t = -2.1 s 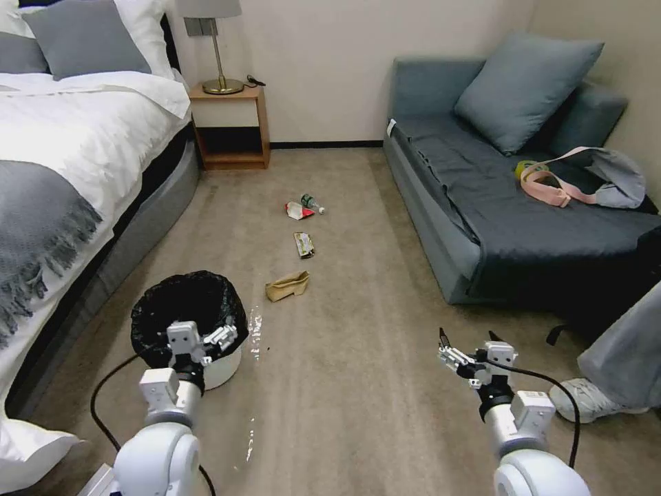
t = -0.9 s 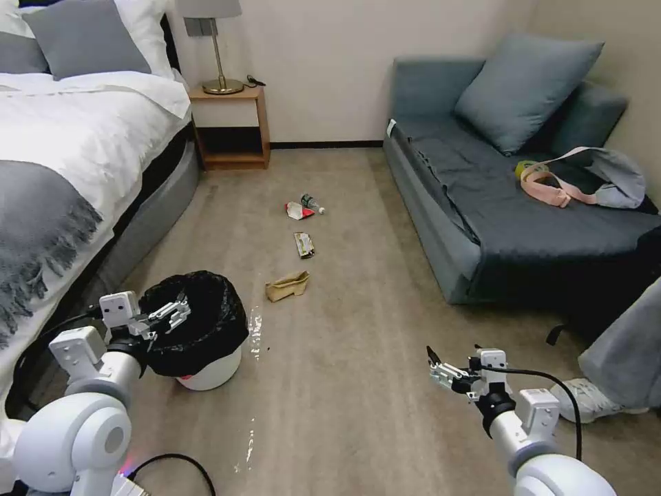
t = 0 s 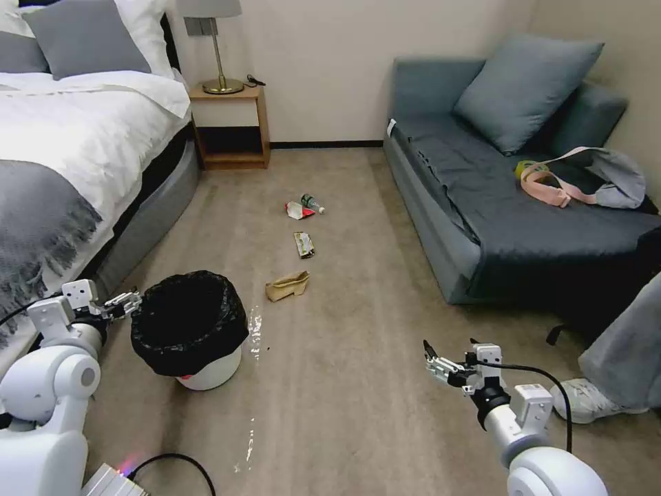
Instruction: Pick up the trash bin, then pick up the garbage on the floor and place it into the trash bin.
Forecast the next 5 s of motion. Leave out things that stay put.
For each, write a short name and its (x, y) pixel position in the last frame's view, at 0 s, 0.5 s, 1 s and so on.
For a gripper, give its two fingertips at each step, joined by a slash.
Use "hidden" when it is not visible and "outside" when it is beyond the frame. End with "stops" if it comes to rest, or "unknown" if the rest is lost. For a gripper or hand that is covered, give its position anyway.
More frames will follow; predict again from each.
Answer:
white trash bin with black liner: (191, 330) (191, 330) (191, 330) (191, 330) (191, 330) (188, 329) (173, 326) (158, 324) (149, 331) stops
brown paper bag: (287, 286) (287, 286) (287, 286) (287, 286) (287, 286) (287, 286) (287, 286) (287, 286) (287, 286) (287, 292) (285, 309)
yellow and silver snack wrapper: (304, 245) (304, 245) (304, 245) (304, 245) (304, 245) (304, 245) (304, 245) (304, 245) (304, 245) (304, 250) (303, 262)
robot's left gripper: (85, 303)/(136, 290) (91, 310)/(139, 298) (120, 320)/(162, 310) (129, 326)/(169, 317) (138, 327)/(158, 322) (134, 324)/(138, 323) (117, 315)/(120, 314) (99, 307)/(102, 307) (94, 316)/(97, 316) stops
robot's right gripper: (473, 343)/(426, 344) (464, 347)/(418, 348) (463, 351)/(417, 352) (457, 349)/(411, 351) (450, 350)/(405, 352) (446, 352)/(402, 355) (440, 352)/(397, 354) (436, 348)/(393, 352) (426, 346)/(384, 351) (423, 345)/(382, 350) (421, 350)/(380, 355)

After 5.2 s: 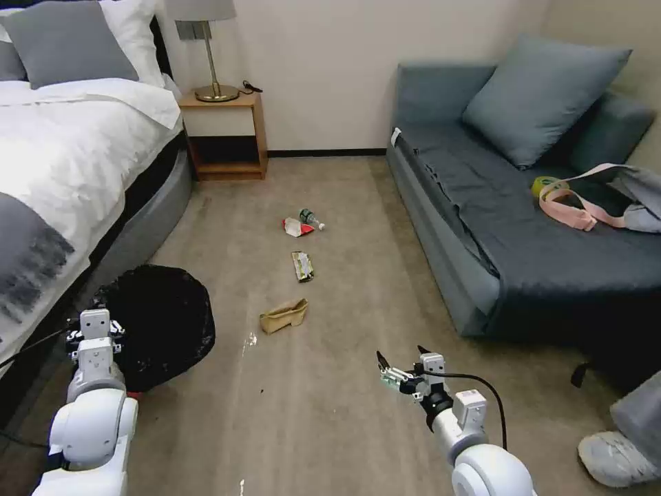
white trash bin with black liner: (152, 328) (152, 327) (152, 327) (153, 328) (153, 330) (153, 332) (155, 330) (155, 328) (154, 329) (148, 335) (145, 340)
brown paper bag: (284, 315) (281, 337) (278, 358) (274, 382) (270, 409) (266, 440) (262, 470) stops
yellow and silver snack wrapper: (303, 267) (301, 281) (299, 296) (297, 312) (296, 329) (294, 350) (292, 370) stops
robot's right gripper: (420, 350)/(379, 355) (418, 353)/(377, 359) (413, 357)/(372, 363) (411, 358)/(370, 365) (408, 360)/(368, 368) (404, 363)/(364, 371) (397, 364)/(357, 374) (374, 362)/(338, 377) (340, 357)/(313, 384) (304, 384)/(289, 425) (278, 425)/(272, 474)

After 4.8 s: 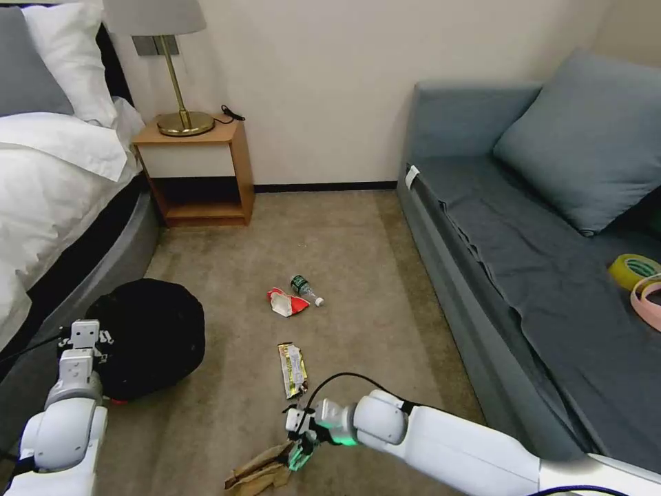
white trash bin with black liner: (144, 339) (148, 341) (144, 346) (143, 349) (143, 349) (148, 345) (160, 335) (165, 331) (167, 331) (163, 331) (150, 330)
brown paper bag: (262, 470) (262, 470) (260, 476) (259, 461) (257, 417) (239, 373) (196, 330) (180, 324) (182, 341) (179, 351) (168, 350)
robot's left gripper: (93, 321)/(96, 321) (98, 325)/(100, 325) (90, 336)/(92, 336) (92, 334)/(95, 333) (93, 335)/(96, 335) (92, 330)/(95, 330) (103, 322)/(105, 322) (124, 309)/(127, 309) (122, 310)/(125, 310) (104, 316)/(106, 316) (94, 314)/(96, 314)
robot's right gripper: (286, 413)/(277, 460) (269, 438)/(267, 488) (266, 460)/(266, 489) (269, 470)/(269, 472) (272, 429)/(272, 429) (258, 361)/(258, 361) (223, 312)/(223, 313) (186, 311)/(186, 311) (196, 312)/(189, 327) (232, 291)/(215, 324) (290, 324)/(274, 354)

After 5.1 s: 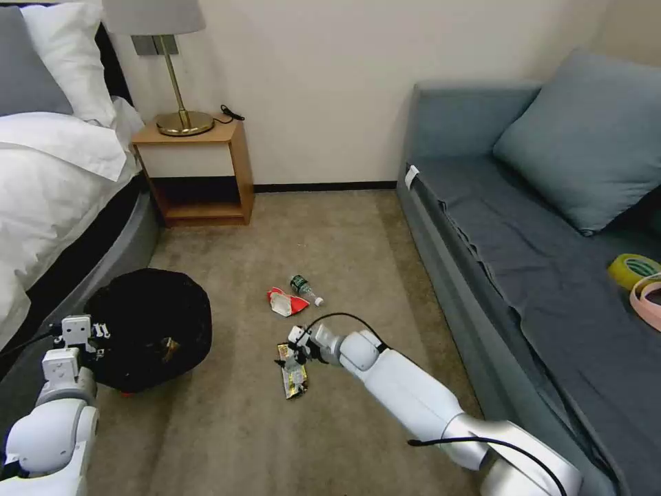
white trash bin with black liner: (148, 330) (148, 330) (150, 329) (152, 329) (149, 329) (126, 328) (102, 328) (108, 325) (113, 322) (118, 321) (120, 321)
brown paper bag: (165, 349) (166, 349) (169, 349) (171, 349) (170, 348) (150, 347) (131, 345) (136, 343) (141, 340) (145, 338) (147, 339)
robot's left gripper: (93, 314)/(96, 314) (95, 314)/(98, 314) (101, 312)/(104, 312) (102, 316)/(105, 315) (93, 313)/(96, 312) (36, 312)/(39, 312) (39, 317)/(42, 316) (44, 313)/(47, 312) (50, 310)/(54, 309) (61, 309)/(63, 308) (62, 309)/(65, 309)
robot's right gripper: (294, 333)/(278, 363) (302, 359)/(288, 390) (308, 362)/(294, 393) (304, 367)/(292, 395) (302, 379)/(297, 390) (302, 386)/(302, 387) (306, 385)/(306, 386) (307, 371)/(304, 380) (317, 360)/(306, 386) (320, 361)/(307, 391) (316, 366)/(305, 393)

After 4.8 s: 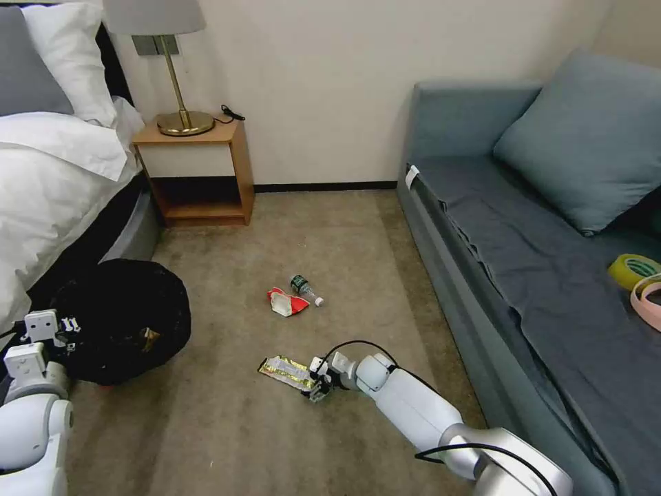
white trash bin with black liner: (120, 321) (120, 321) (121, 321) (125, 322) (130, 322) (140, 318) (157, 309) (176, 299) (181, 300) (179, 301) (148, 297)
brown paper bag: (147, 339) (147, 338) (148, 339) (151, 339) (154, 340) (163, 337) (174, 331) hidden hidden hidden (175, 316)
yellow and silver snack wrapper: (287, 373) (285, 373) (282, 373) (285, 373) (286, 365) (268, 322) (210, 274) (167, 285) (172, 289) (174, 307) (148, 315)
robot's left gripper: (62, 309)/(65, 309) (62, 309)/(65, 308) (63, 309)/(66, 309) (67, 310)/(69, 310) (74, 308)/(77, 308) (85, 303)/(88, 303) (106, 292)/(109, 291) (128, 285)/(131, 285) (130, 285)/(132, 284) (126, 285)/(129, 285) (95, 283)/(97, 283)
robot's right gripper: (317, 363)/(304, 393) (313, 369)/(304, 392) (310, 375)/(304, 391) (310, 381)/(309, 385) (313, 369)/(313, 369) (293, 321)/(293, 321) (235, 279)/(235, 280) (190, 309)/(190, 309) (207, 312)/(197, 320) (219, 300)/(190, 321) (250, 277)/(217, 294)

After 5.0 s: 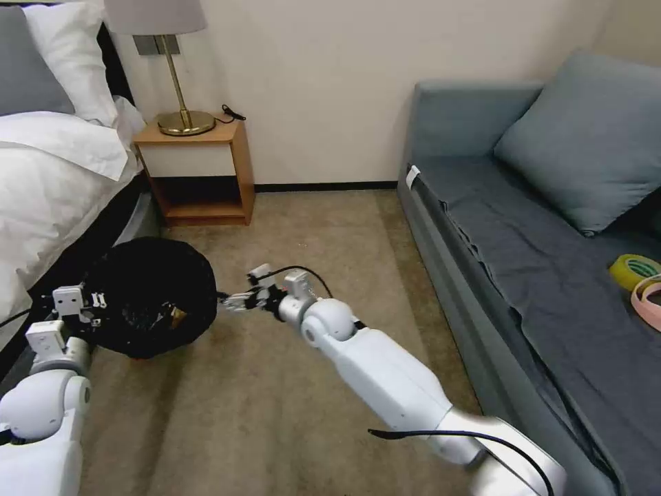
white trash bin with black liner: (148, 297) (140, 298) (139, 304) (142, 305) (145, 305) (144, 307) (143, 316) (146, 319) (150, 322) (154, 324) (158, 325)
brown paper bag: (175, 316) (169, 317) (167, 323) (169, 323) (172, 324) (171, 327) (169, 335) (171, 338) (174, 341) (178, 343) (181, 344)
yellow and silver snack wrapper: (148, 315) (142, 316) (139, 323) (142, 323) (145, 323) (144, 326) (144, 335) (149, 338) (153, 341) (157, 343) (161, 344)
robot's left gripper: (95, 283)/(97, 283) (86, 285)/(89, 285) (85, 292)/(87, 291) (88, 292)/(91, 292) (92, 289)/(94, 289) (92, 292)/(95, 292) (92, 303)/(94, 303) (98, 304)/(101, 304) (99, 309)/(102, 309) (102, 311)/(105, 310) (109, 311)/(112, 311)
robot's right gripper: (250, 277)/(217, 294) (320, 293)/(291, 304) (323, 301)/(294, 312) (323, 305)/(295, 317) (325, 309)/(296, 321) (324, 308)/(296, 320) (326, 307)/(298, 322) (306, 314)/(279, 336) (288, 335)/(264, 363) (282, 338)/(260, 370) (256, 388)/(240, 428)

